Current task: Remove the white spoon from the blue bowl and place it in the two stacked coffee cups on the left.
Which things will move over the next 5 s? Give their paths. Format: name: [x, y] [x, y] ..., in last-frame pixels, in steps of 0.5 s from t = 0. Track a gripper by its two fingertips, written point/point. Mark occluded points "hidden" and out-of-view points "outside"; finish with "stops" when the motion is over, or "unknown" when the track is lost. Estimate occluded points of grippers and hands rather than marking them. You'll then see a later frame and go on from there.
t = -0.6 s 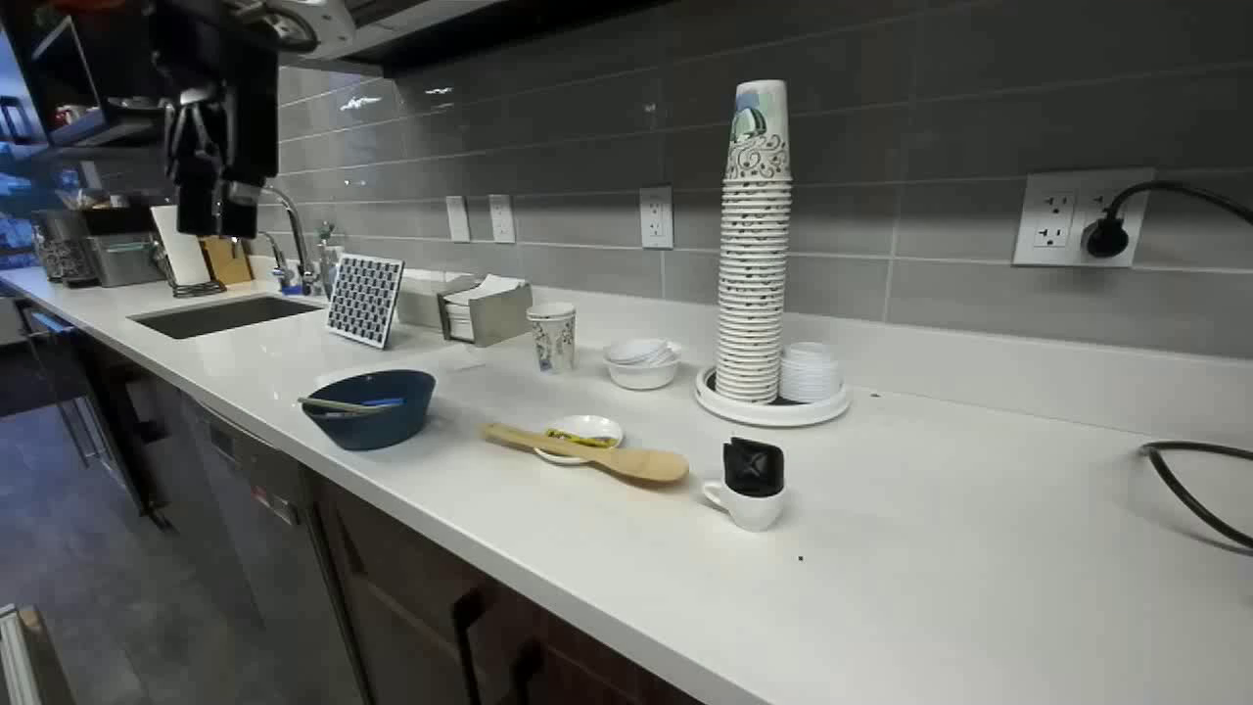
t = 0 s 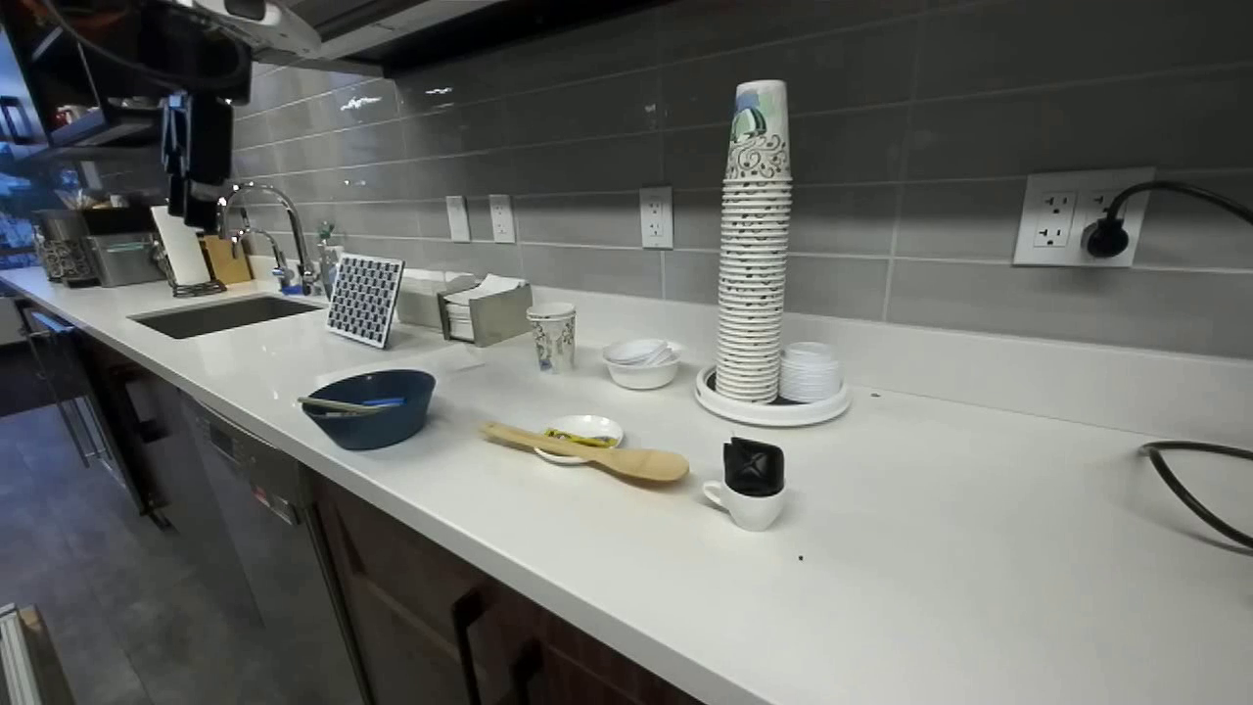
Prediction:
white spoon: [352, 409] [352, 409] [352, 409] [352, 409] [352, 409] [352, 409] [352, 409] [352, 408] [354, 382] [339, 325] [385, 309]
gripper: [200, 225]/[186, 217] [201, 226]/[187, 220] [219, 239]/[209, 231] [286, 329]/[289, 307] [303, 391]/[309, 367] [322, 408]/[327, 387] [335, 413]/[340, 397] [335, 416]/[336, 412] [331, 386]/[332, 385] [311, 310]/[312, 308] [353, 311]/[355, 310]

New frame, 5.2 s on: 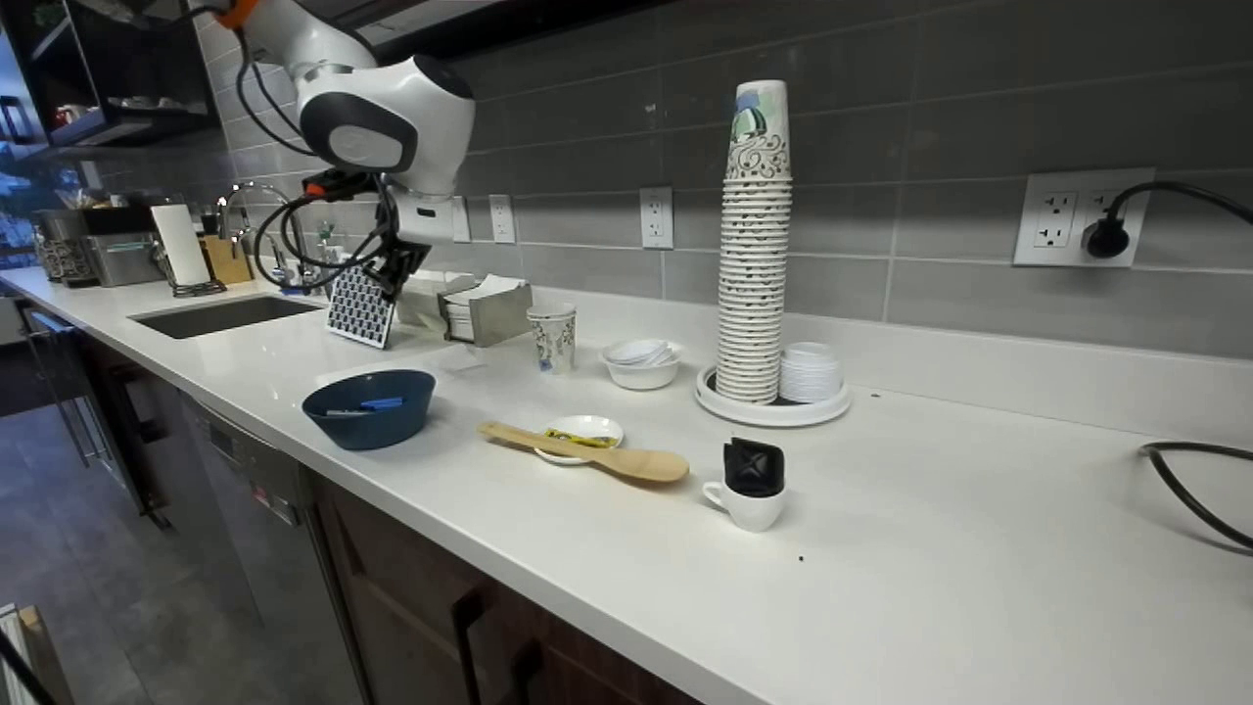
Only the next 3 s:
white spoon: [413, 307] [451, 297] [489, 287] [521, 289] [541, 316] [546, 324] [546, 325]
gripper: [389, 301]/[391, 300] [445, 280]/[447, 279] [467, 269]/[469, 268] [504, 272]/[506, 271] [518, 284]/[536, 277] [491, 257]/[533, 243] [405, 227]/[451, 201]

